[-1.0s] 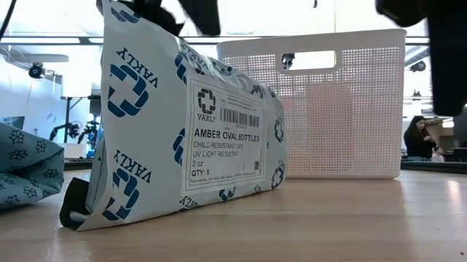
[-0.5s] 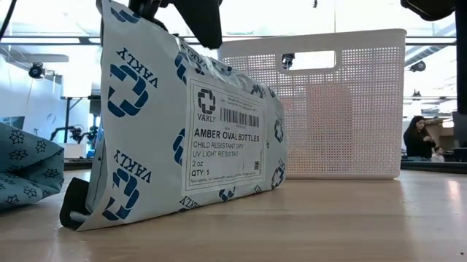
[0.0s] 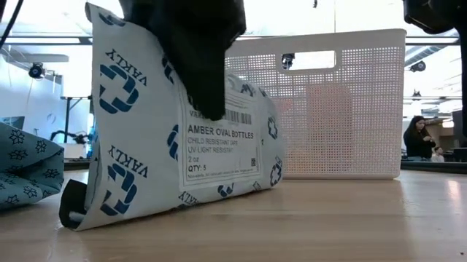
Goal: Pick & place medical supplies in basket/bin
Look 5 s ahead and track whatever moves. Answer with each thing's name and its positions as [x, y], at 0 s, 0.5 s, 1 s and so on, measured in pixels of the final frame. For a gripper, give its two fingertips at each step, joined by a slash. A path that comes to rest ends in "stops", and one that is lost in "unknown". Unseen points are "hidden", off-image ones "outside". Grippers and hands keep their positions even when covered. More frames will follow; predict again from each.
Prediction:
white Vakly mailer package with blue logos: [176, 127] [170, 130] hidden [246, 48] [261, 112] [264, 125] [264, 125] [264, 126] [263, 127] [259, 130] [258, 130]
robot's left gripper: [182, 129]/[219, 105] [197, 124]/[210, 117] outside [233, 33]/[246, 18] outside outside outside outside outside [111, 11]/outside [111, 14]/outside
robot's right gripper: outside outside outside [444, 131]/outside [416, 100]/[453, 104] outside outside outside outside/[381, 10] [406, 2]/[380, 27] [384, 8]/[368, 31]

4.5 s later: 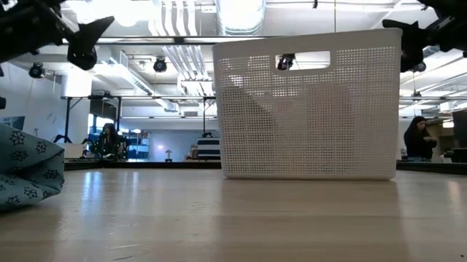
white Vakly mailer package with blue logos: [259, 130] [258, 130] [256, 131] [252, 133] [243, 139] [239, 141] stops
white perforated plastic basket: [308, 106] [306, 107] [304, 107] [297, 108] [284, 109] [279, 110] stops
robot's left gripper: [111, 11]/outside [111, 14]/outside [109, 9]/outside [110, 11]/outside [110, 11]/outside [113, 16]/outside [116, 32]/outside [118, 41]/[104, 11] [122, 52]/[110, 23] [127, 77]/[119, 50] [129, 99]/[124, 75]
robot's right gripper: [406, 2]/[380, 27] [384, 8]/[368, 31] outside [383, 73]/[373, 93] [393, 32]/[371, 54] [403, 32]/[382, 61] [389, 42]/[378, 72] [372, 50]/[365, 77] [372, 51]/[364, 78] stops

